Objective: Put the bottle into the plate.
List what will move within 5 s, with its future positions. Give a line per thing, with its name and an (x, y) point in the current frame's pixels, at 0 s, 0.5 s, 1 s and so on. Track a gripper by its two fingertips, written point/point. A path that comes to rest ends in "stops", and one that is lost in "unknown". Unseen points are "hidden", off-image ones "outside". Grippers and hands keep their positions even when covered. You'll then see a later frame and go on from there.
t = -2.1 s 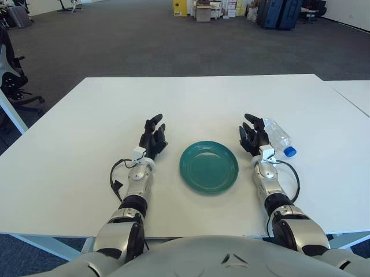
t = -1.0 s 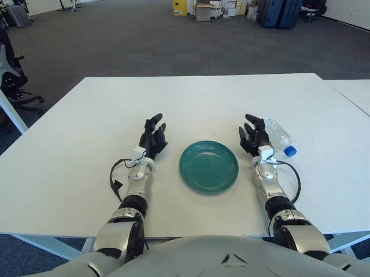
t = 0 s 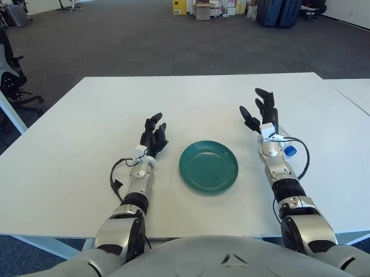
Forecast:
clear plastic bottle with blue cap: (278, 136) (277, 136) (275, 136) (274, 136) (274, 136) (273, 136) (270, 136) (268, 136) (269, 136) stops
right gripper: (240, 106)/(256, 89) (244, 109)/(265, 83) (255, 117)/(275, 86) (262, 119)/(281, 89) (264, 119)/(284, 93) (262, 119)/(282, 96) (257, 119)/(277, 96) (251, 120)/(270, 97) (247, 125)/(266, 101) (242, 130)/(261, 105) (241, 133)/(260, 107)

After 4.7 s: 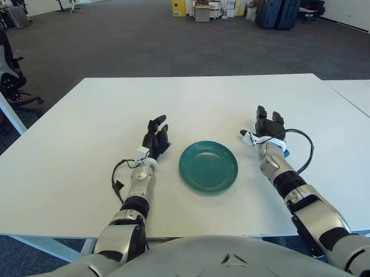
clear plastic bottle with blue cap: (271, 137) (272, 137) (275, 137) (277, 138) (280, 138) (274, 138) (262, 133) (247, 124) (239, 122) (235, 125) (231, 128)
right gripper: (240, 132)/(260, 106) (242, 133)/(261, 107) (256, 134)/(264, 115) (258, 136)/(263, 119) (259, 139)/(262, 122) (256, 142)/(254, 124) (245, 139)/(240, 121) (225, 127)/(222, 111) (214, 125)/(212, 110) (211, 128)/(208, 114) (207, 132)/(203, 118)

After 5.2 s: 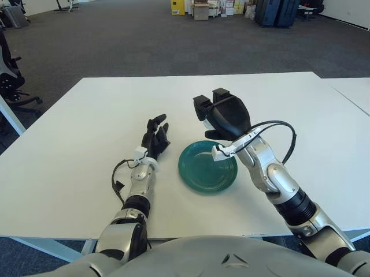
clear plastic bottle with blue cap: (229, 129) (220, 137) (211, 145) (202, 154) (200, 157) (199, 158) (203, 155) (208, 154) (217, 157) (225, 159) (227, 160)
green plate: (209, 167) (209, 167) (209, 167) (209, 167) (209, 167) (209, 167) (209, 167) (210, 166) (217, 163) (221, 162) (221, 162)
left gripper: (163, 127)/(165, 115) (163, 128)/(164, 116) (163, 129)/(162, 116) (162, 130)/(160, 117) (165, 133)/(163, 120) (166, 135)/(164, 121) (167, 132)/(166, 119) (171, 129)/(173, 118) (178, 133)/(171, 112) (175, 134)/(164, 111) (162, 132)/(154, 115)
right gripper: (205, 134)/(201, 119) (196, 144)/(191, 130) (186, 155)/(182, 140) (177, 166)/(172, 150) (174, 171)/(169, 155) (174, 173)/(169, 157) (177, 168)/(174, 151) (177, 164)/(176, 142) (175, 161)/(171, 125) (173, 160)/(166, 116) (176, 155)/(167, 110)

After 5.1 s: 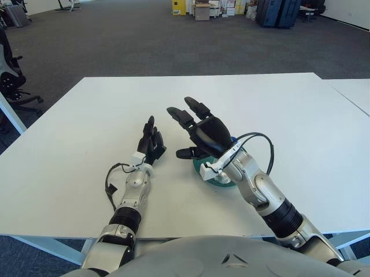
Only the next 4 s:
clear plastic bottle with blue cap: (227, 160) (221, 159) (215, 157) stops
left gripper: (159, 132)/(153, 116) (157, 128)/(157, 117) (158, 128)/(163, 117) (158, 128)/(164, 117) (158, 128)/(164, 117) (158, 127)/(163, 117) (157, 127)/(162, 116) stops
right gripper: (176, 154)/(167, 109) (184, 140)/(180, 97) (210, 99)/(220, 68) (235, 89)/(243, 71) (255, 89)/(257, 81) (258, 109)/(258, 102) (252, 120)/(249, 113) (251, 122)/(248, 113) (250, 123)/(247, 114)

